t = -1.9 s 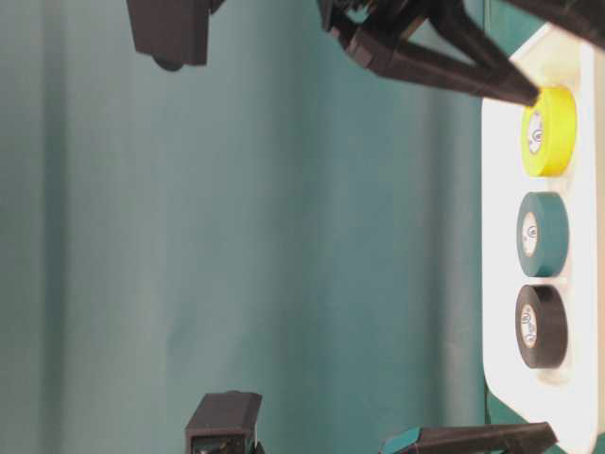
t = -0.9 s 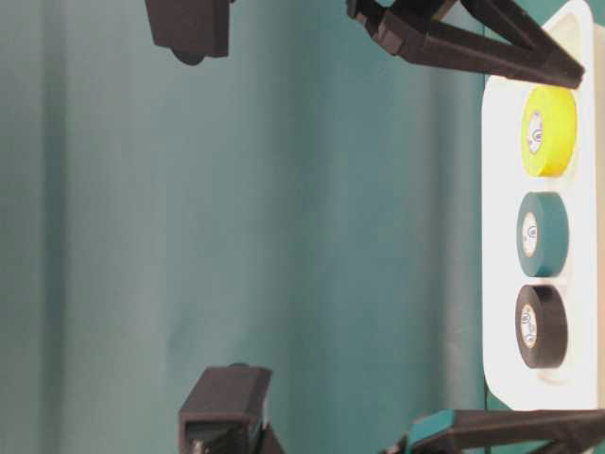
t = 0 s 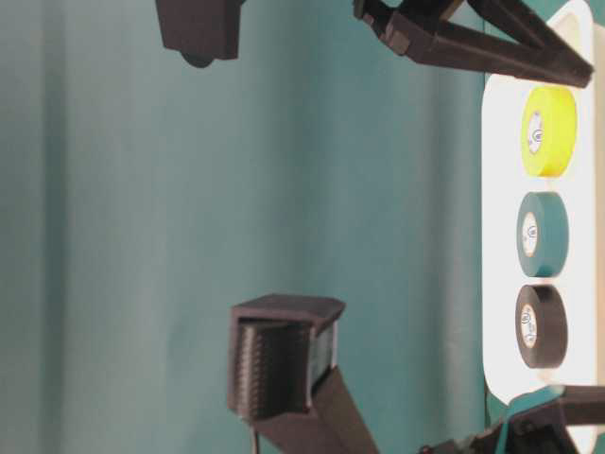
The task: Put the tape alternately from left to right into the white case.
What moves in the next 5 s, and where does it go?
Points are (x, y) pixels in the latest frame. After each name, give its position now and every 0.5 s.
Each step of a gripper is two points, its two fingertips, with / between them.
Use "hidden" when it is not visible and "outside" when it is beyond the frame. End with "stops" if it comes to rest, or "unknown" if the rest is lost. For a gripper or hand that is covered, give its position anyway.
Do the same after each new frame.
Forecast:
white tape roll: hidden hidden hidden hidden hidden (603, 388) (566, 368) (521, 349) (515, 345) (538, 344) (568, 343)
left gripper: (603, 402)/(603, 421) (603, 383)/(603, 402) (603, 374)/(603, 386) (603, 381)/(603, 389) (603, 418)/(603, 424) (603, 402)/(603, 408) (554, 369)/(556, 375) (505, 349)/(509, 356) (504, 345)/(507, 350) (512, 347)/(516, 352) (519, 351)/(522, 356)
right gripper: (587, 80)/(593, 70) (587, 80)/(593, 70) (591, 78)/(596, 67) (591, 78)/(596, 67) (591, 78)/(596, 67) (591, 78)/(596, 67) (591, 78)/(596, 67) (591, 78)/(596, 67) (597, 77)/(602, 67) stops

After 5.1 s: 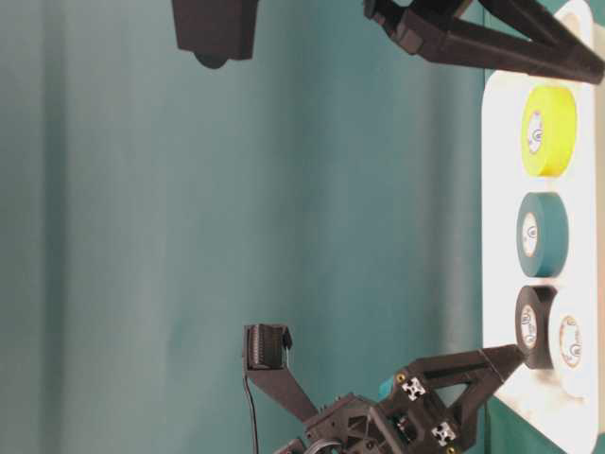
blue tape roll: hidden hidden hidden hidden hidden hidden hidden hidden hidden (579, 144) (539, 148)
left gripper: (520, 352)/(523, 357) (519, 369)/(534, 383) (518, 386)/(546, 409) (517, 403)/(558, 435) (524, 405)/(567, 438) (528, 407)/(572, 440) (532, 410)/(578, 443) stops
right gripper: (601, 77)/(603, 66) (603, 80)/(603, 69) (603, 83)/(603, 73) (603, 86)/(603, 76) (603, 88)/(603, 78) (603, 104)/(603, 93) (603, 116)/(603, 95) (603, 118)/(603, 99) (595, 120)/(603, 101) (577, 123)/(603, 100) (531, 142)/(580, 128)

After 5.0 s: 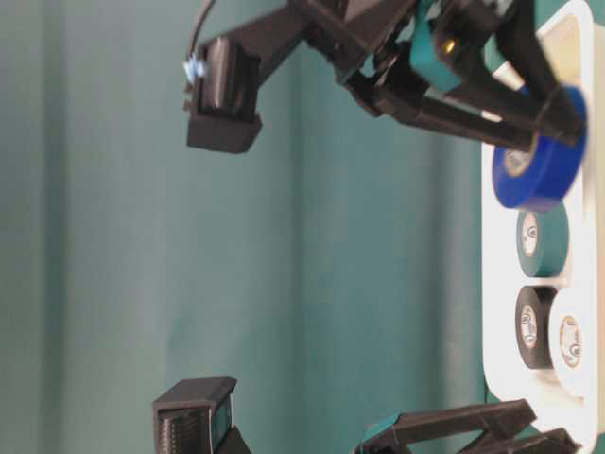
blue tape roll: (539, 148) (511, 148) (525, 135) (535, 130) (562, 127) (578, 126) stops
left gripper: (532, 410)/(578, 443) (532, 410)/(578, 443) (532, 410)/(578, 443) (532, 410)/(578, 443) (532, 410)/(578, 443) (532, 410)/(578, 443) (532, 410)/(578, 443) (569, 385)/(601, 411) (591, 342)/(603, 373) (603, 309)/(603, 344) (603, 309)/(603, 334)
right gripper: (531, 142)/(580, 128) (505, 150)/(543, 146) (518, 138)/(557, 131) (525, 134)/(559, 127) (516, 129)/(566, 121) (522, 126)/(579, 107) (547, 126)/(601, 84) (555, 123)/(603, 78) (557, 121)/(603, 76) (558, 120)/(603, 73) (562, 118)/(603, 70)

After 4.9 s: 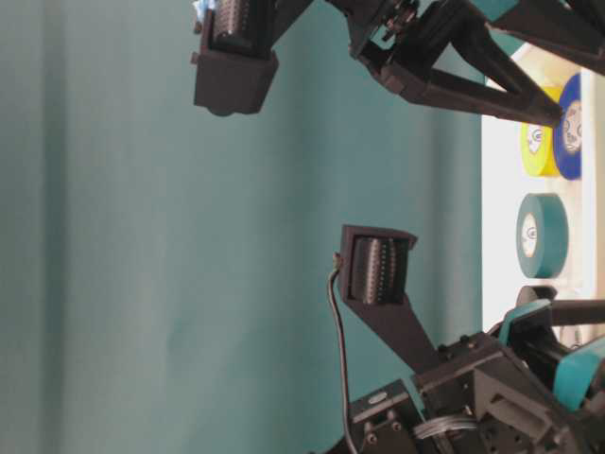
blue tape roll: (578, 126) (578, 126) (578, 126) (578, 126) (578, 126) (578, 126) (578, 126) (578, 114) stops
red tape roll: hidden hidden hidden (564, 305) (511, 278) (512, 250) (540, 241) (564, 236) (570, 235) stops
left gripper: (603, 310)/(603, 340) (603, 307)/(603, 317) (588, 312)/(603, 323) (556, 303)/(585, 313) (501, 276)/(539, 278) (506, 249)/(541, 250) (506, 241)/(540, 245) (510, 246)/(556, 253) (504, 264)/(555, 280) (540, 300)/(588, 332) (551, 340)/(601, 382)
right gripper: (561, 118)/(603, 71) (564, 116)/(603, 68) (564, 118)/(603, 69) (564, 118)/(603, 69) (564, 118)/(603, 69) (564, 118)/(603, 69) (567, 116)/(603, 67) (568, 115)/(603, 66) (568, 115)/(603, 66) (568, 115)/(603, 66) (553, 104)/(602, 55)

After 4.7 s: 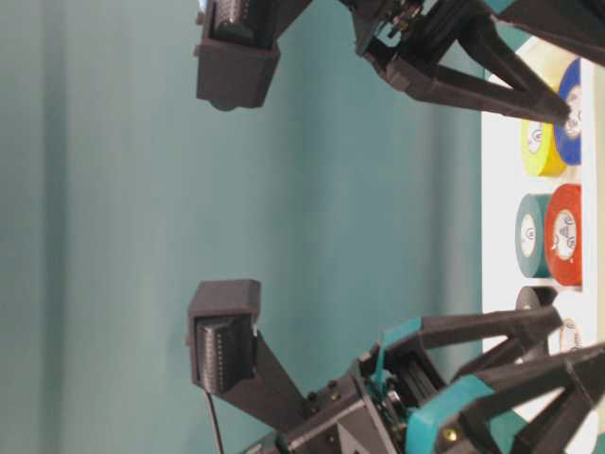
left gripper: (559, 317)/(603, 355) (547, 356)/(599, 401) (534, 396)/(589, 442) (508, 430)/(557, 452) outside outside outside outside outside outside outside
right gripper: (568, 115)/(603, 66) (542, 96)/(600, 47) (515, 78)/(589, 29) (490, 59)/(555, 13) (461, 25)/(519, 0) outside outside outside outside outside outside

